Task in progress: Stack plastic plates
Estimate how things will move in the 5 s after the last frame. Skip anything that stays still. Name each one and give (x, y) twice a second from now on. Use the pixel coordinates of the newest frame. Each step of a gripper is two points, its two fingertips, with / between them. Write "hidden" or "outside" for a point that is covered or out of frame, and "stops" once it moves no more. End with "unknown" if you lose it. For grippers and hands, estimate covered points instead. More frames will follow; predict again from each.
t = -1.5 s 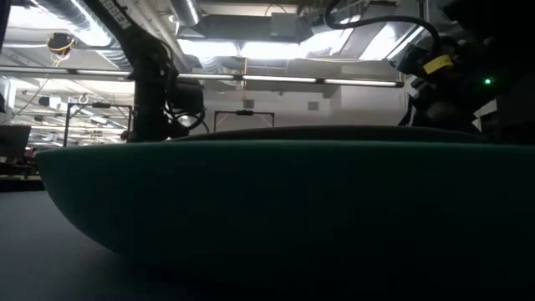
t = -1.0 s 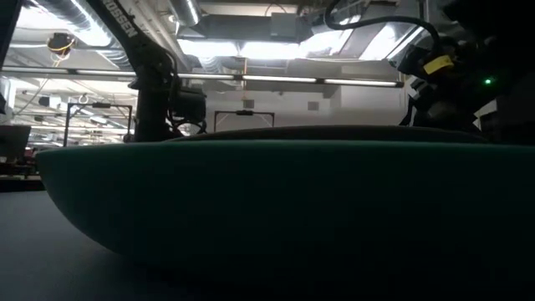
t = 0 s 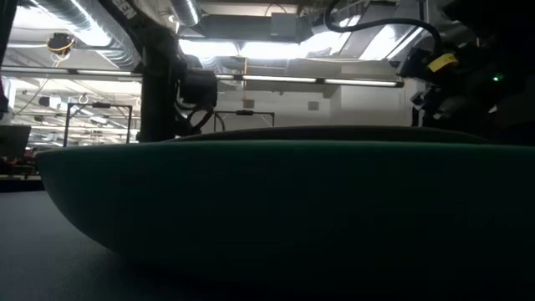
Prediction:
robot's left gripper: (155, 177)/(155, 177) (183, 138)/(183, 138) (205, 59)/(205, 59) (240, 26)/(240, 26) (228, 116)/(228, 116) (222, 121)/(200, 124) (0, 1)/outside outside outside stops
robot's right gripper: (394, 166)/(392, 160) (416, 153)/(408, 152) outside/(522, 85) outside outside outside outside outside outside outside outside

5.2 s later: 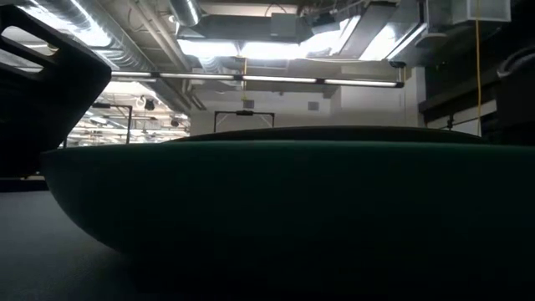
transparent blue plate: hidden hidden hidden hidden hidden (405, 52) (328, 60) hidden hidden hidden hidden
robot's left gripper: outside outside outside outside outside outside outside outside outside (158, 80)/(151, 76) (205, 112)/(205, 110)
robot's right gripper: outside outside outside outside outside (496, 50)/(496, 50) (347, 92)/(347, 92) (347, 148)/(347, 148) (363, 108)/(361, 133) (366, 115)/(366, 122) (387, 149)/(392, 145)

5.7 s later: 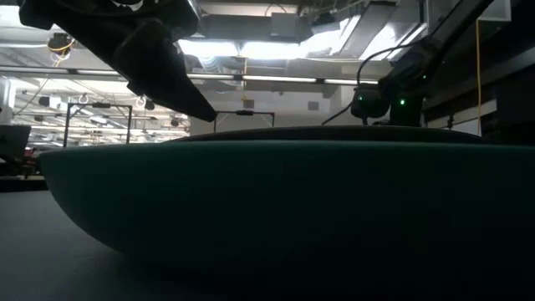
transparent pink plate: hidden hidden hidden hidden hidden (334, 106) (314, 50) (294, 66) (298, 117) hidden hidden
robot's left gripper: (215, 119)/(216, 118) (214, 119)/(215, 118) (214, 119)/(215, 118) (211, 117)/(211, 115) (200, 100)/(198, 97) (134, 87)/(123, 75) outside outside outside outside outside
robot's right gripper: (394, 190)/(399, 185) (394, 196)/(399, 190) (399, 192)/(399, 191) (382, 178)/(382, 178) (360, 145)/(360, 145) (352, 86)/(352, 86) outside (359, 44)/(359, 44) (372, 96)/(372, 96) (383, 69)/(355, 76) (341, 82)/(331, 86)

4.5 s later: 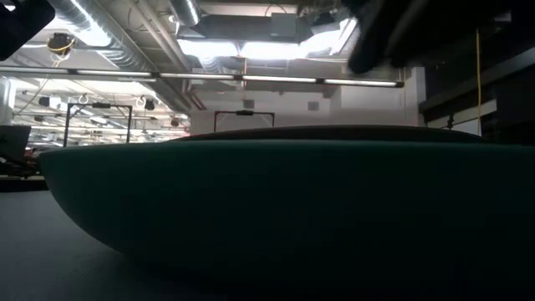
green plastic plate: (313, 212) (313, 212) (313, 212) (313, 212) (325, 210) (328, 206) (269, 193) (276, 188) stops
dark brown plate: (328, 155) (328, 155) (328, 155) (328, 155) (324, 156) (314, 161) (264, 170) (271, 172) stops
robot's left gripper: outside outside outside outside outside outside outside outside (79, 10)/outside (210, 56)/(203, 48) (213, 95)/(211, 92)
robot's right gripper: (383, 69)/(355, 76) (341, 82)/(331, 86) (310, 149)/(310, 155) (310, 174)/(311, 178) (313, 185)/(313, 187) (306, 181)/(307, 181) (291, 169)/(291, 169) (290, 168)/(290, 168) (294, 171)/(297, 170) (313, 106)/(314, 108) (353, 97)/(352, 101)

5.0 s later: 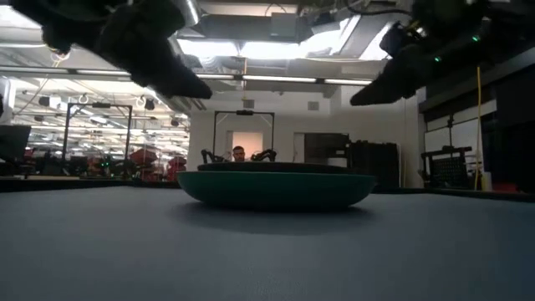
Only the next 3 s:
robot's left gripper: (213, 95)/(211, 92) (180, 97)/(178, 94) (161, 95)/(160, 91) (147, 86)/(145, 82) (145, 79)/(143, 76) stops
robot's right gripper: (353, 97)/(352, 101) (376, 102)/(376, 103) (396, 91)/(396, 91) (408, 95)/(408, 95) (411, 106)/(411, 107) stops

